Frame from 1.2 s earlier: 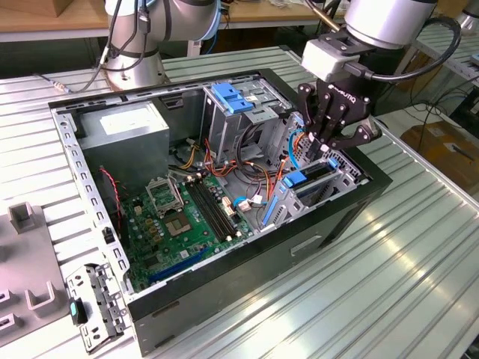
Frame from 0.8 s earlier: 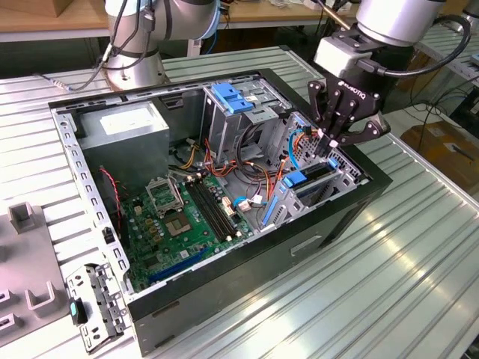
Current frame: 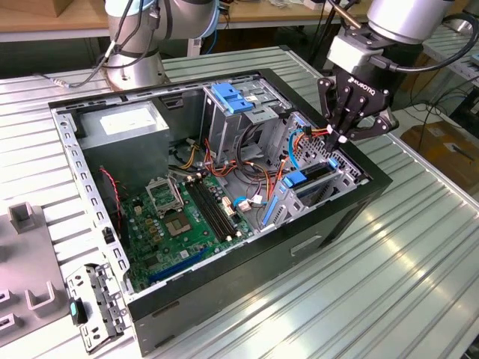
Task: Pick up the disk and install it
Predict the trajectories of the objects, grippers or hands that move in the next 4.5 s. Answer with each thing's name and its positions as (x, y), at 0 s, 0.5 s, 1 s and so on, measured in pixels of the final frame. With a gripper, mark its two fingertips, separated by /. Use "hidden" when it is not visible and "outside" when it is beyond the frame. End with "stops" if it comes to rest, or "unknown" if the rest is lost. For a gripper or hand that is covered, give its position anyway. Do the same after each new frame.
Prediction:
gripper: (332, 146)/(333, 146) (332, 146)/(333, 146) (332, 146)/(333, 146) (333, 145)/(334, 145) (337, 143)/(337, 143) (341, 139)/(342, 139) (338, 133)/(338, 133) (335, 128)/(336, 128) (335, 123)/(335, 123) (336, 122)/(336, 122)

